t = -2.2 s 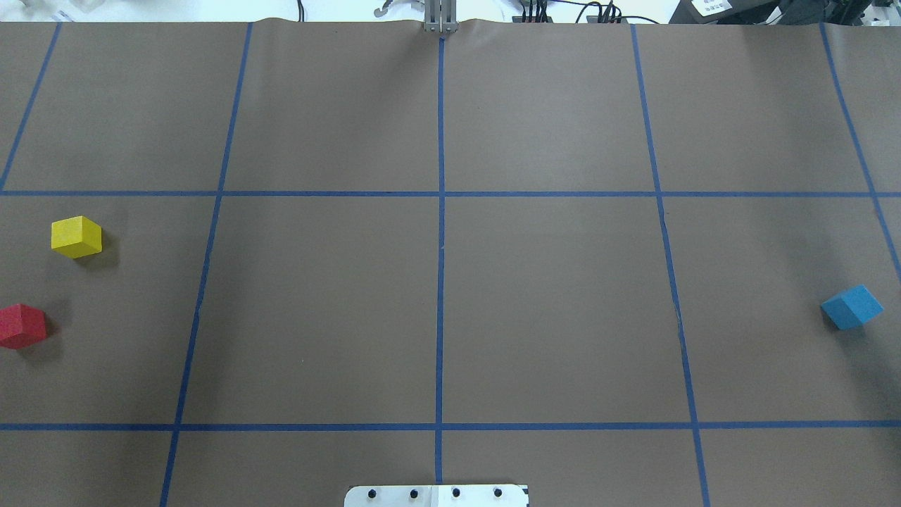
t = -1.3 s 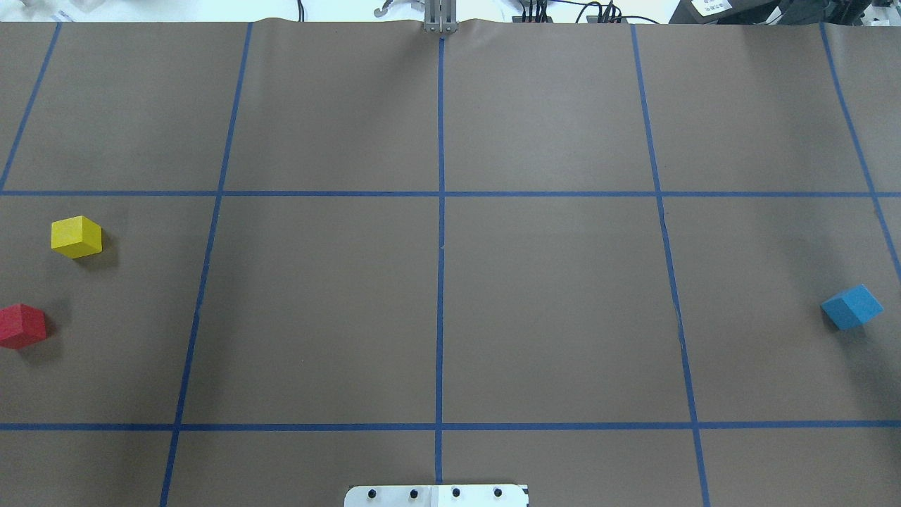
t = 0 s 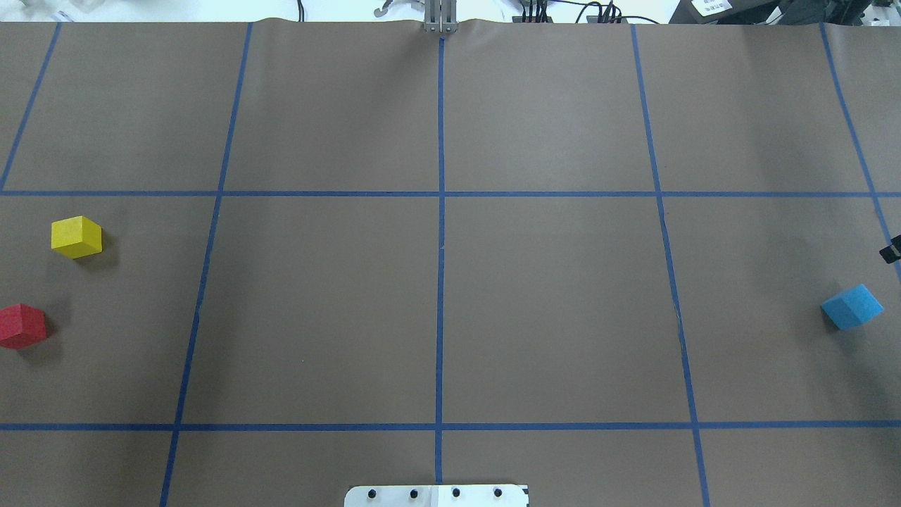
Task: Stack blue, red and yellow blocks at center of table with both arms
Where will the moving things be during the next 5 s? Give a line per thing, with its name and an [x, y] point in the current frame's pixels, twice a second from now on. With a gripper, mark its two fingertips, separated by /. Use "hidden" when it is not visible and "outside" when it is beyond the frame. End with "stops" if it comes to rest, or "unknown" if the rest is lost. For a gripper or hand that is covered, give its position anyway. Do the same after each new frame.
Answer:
blue block: [852, 307] [852, 307] [852, 307] [852, 307] [852, 307] [851, 307] [851, 307] [812, 280] [725, 233] [572, 201] [461, 212]
robot's right gripper: [887, 258]/outside [869, 290]/outside [848, 307]/[893, 286] [855, 319]/[894, 297] [847, 317]/[887, 294] [837, 317]/[873, 294] [838, 315]/[861, 300] [823, 304]/[844, 291] [710, 228]/[735, 222] [546, 197]/[575, 197] [447, 210]/[475, 212]

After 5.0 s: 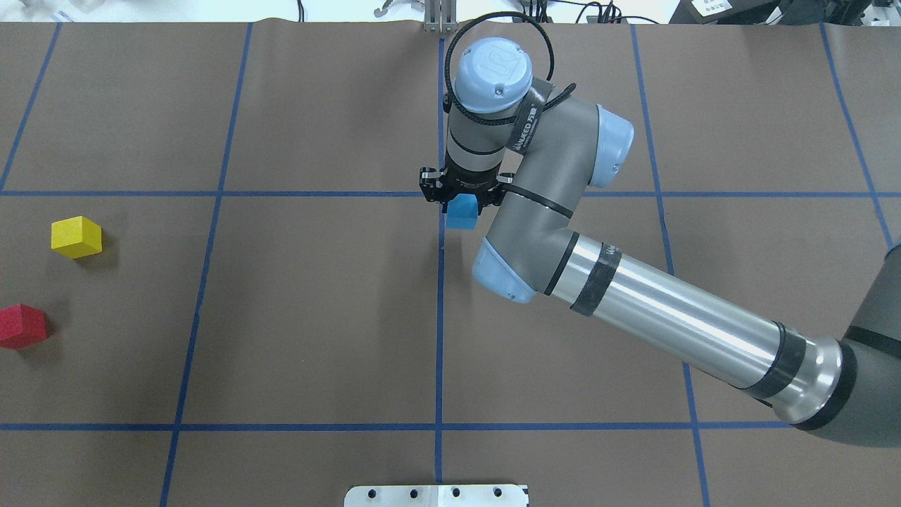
blue block: [462, 211] [449, 227] [448, 230] [443, 232] stops
robot's left gripper: outside outside outside outside outside outside outside outside/[34, 212] outside/[32, 250] outside/[31, 285] outside/[37, 309]
robot's right gripper: [448, 209]/[477, 211] [436, 225]/[464, 227] [437, 228]/[465, 229] [430, 229]/[458, 230] [428, 234]/[456, 235] [426, 234]/[455, 235] [414, 220]/[465, 223] [491, 221]/[544, 226] [548, 223]/[600, 229] [566, 225]/[619, 232] [574, 226]/[627, 234]

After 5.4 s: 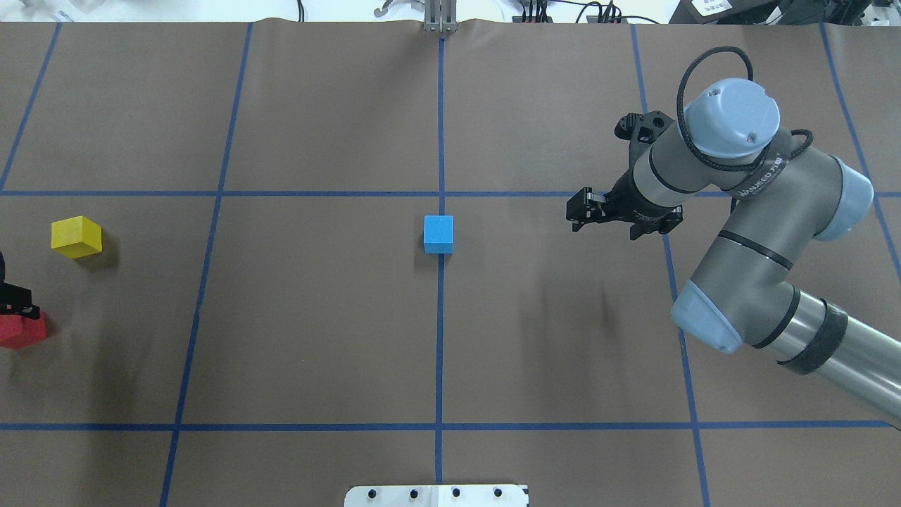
red block: [21, 325] [26, 322] [42, 313] [167, 263] [323, 212] [404, 191] [426, 212] [437, 219] stops
robot's left gripper: outside/[44, 316] [2, 337]/[47, 322] [27, 324]/[57, 315] [152, 268]/[182, 263] [313, 211]/[346, 211] [392, 190]/[424, 190] [417, 214]/[448, 215] [425, 219]/[456, 221] stops
robot's right gripper: [576, 227]/[629, 234] [580, 229]/[632, 236] [585, 223]/[637, 231] [634, 213]/[687, 217] [708, 203]/[762, 202] [734, 198]/[787, 199] stops

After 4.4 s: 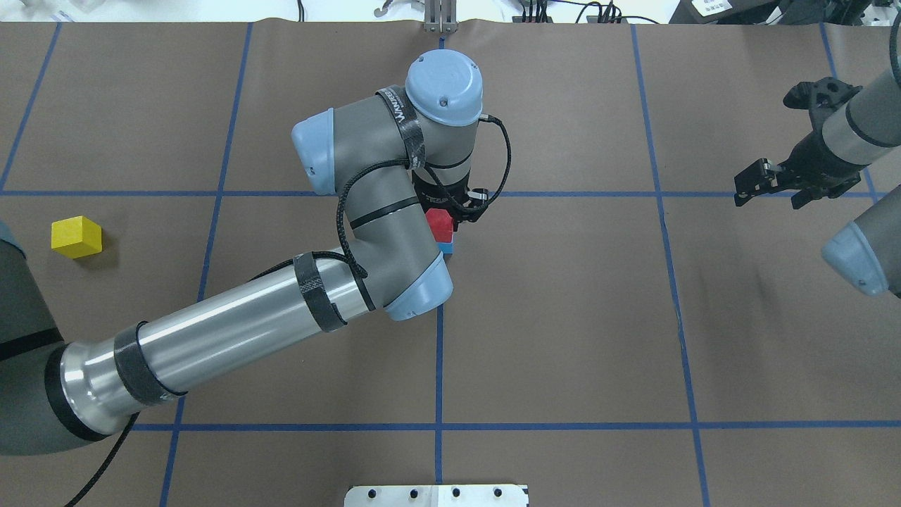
robot's left gripper: [426, 224]/[457, 227] [428, 224]/[459, 227] [428, 224]/[459, 227] [428, 224]/[458, 227] [427, 225]/[458, 228] [428, 226]/[458, 228] [426, 226]/[458, 229] [417, 221]/[471, 226] [374, 204]/[432, 207] [178, 180]/[237, 185] [53, 192]/[111, 193]

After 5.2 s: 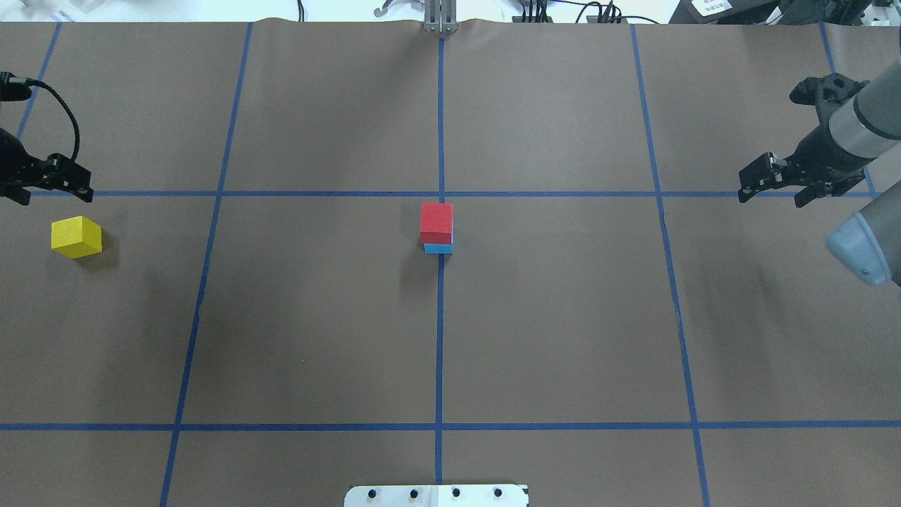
yellow block: [76, 237] [76, 237] [76, 237] [76, 237] [83, 237] [143, 202] [288, 188] [397, 208] [416, 210] [434, 211] [435, 210]
robot's left gripper: [40, 201]/[96, 199] [37, 215]/[91, 208] [50, 226]/[101, 216] [65, 242]/[116, 233] [77, 245]/[109, 239] [131, 204]/[162, 199] [286, 198]/[320, 195] [396, 213]/[430, 210] [421, 215]/[454, 213] stops

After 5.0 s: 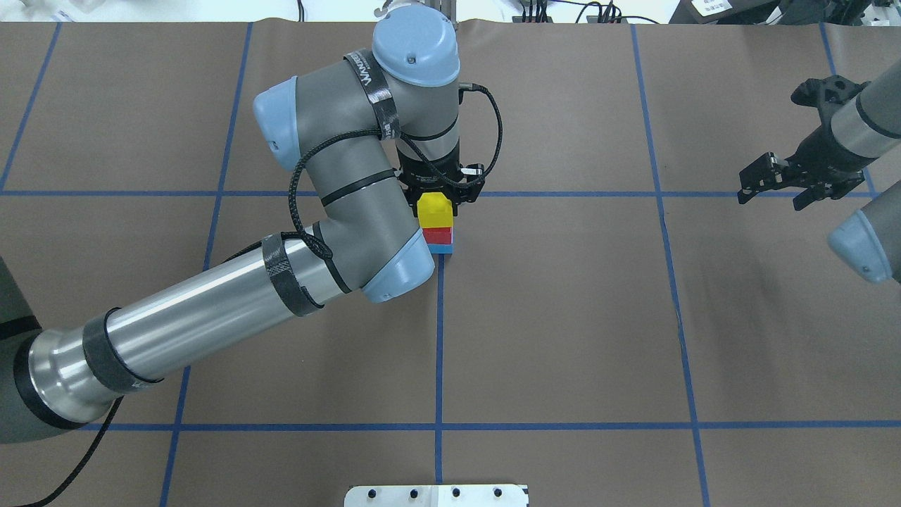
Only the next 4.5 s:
robot's left gripper: [423, 213]/[456, 212] [424, 212]/[457, 211] [426, 214]/[459, 214] [425, 215]/[458, 215] [425, 216]/[458, 216] [425, 216]/[458, 216] [424, 219]/[459, 219] [413, 217]/[470, 217] [404, 212]/[462, 211] [283, 191]/[343, 197]
robot's right gripper: [741, 200]/[793, 206] [741, 201]/[793, 206] [742, 201]/[794, 207] [742, 201]/[794, 207] [742, 201]/[794, 207] [742, 201]/[794, 207] [742, 201]/[793, 206] [741, 201]/[793, 206] [742, 201]/[794, 206] [768, 187]/[820, 193]

